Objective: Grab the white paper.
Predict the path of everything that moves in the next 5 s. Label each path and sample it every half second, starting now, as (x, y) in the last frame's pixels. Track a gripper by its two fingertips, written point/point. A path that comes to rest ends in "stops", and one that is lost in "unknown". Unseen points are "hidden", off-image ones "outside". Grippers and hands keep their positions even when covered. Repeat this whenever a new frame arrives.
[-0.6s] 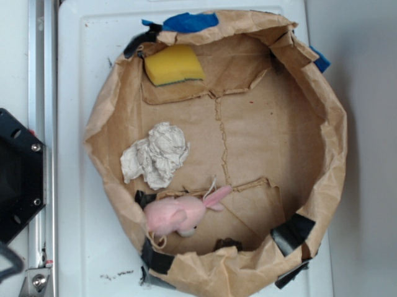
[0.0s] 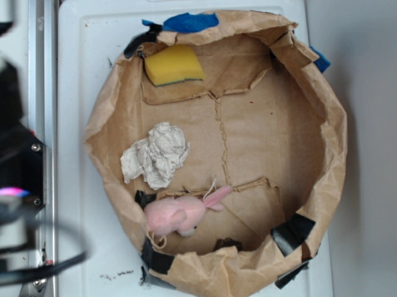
black robot gripper: outside outside (189, 127)/(187, 207) (191, 122)/(191, 199) (194, 114)/(197, 184) (182, 111)/(190, 178) (162, 116)/(174, 181) (146, 125)/(160, 188) (145, 127)/(164, 186) (149, 128)/(172, 182) (152, 123)/(177, 175)

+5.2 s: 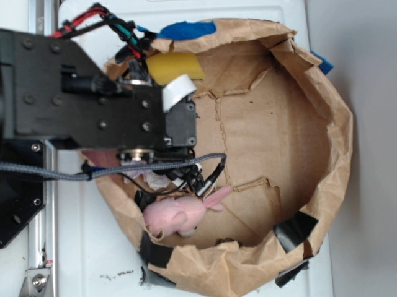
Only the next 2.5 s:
crumpled white paper: (156, 155) hidden hidden (167, 165) (188, 140) (207, 121)
pink plush bunny: (180, 213) (179, 220) stops
black robot gripper: (152, 125)/(179, 174) (152, 138)/(177, 188) (161, 153)/(174, 183) (175, 150)/(186, 176) (201, 126)/(207, 154) (226, 105)/(228, 141)

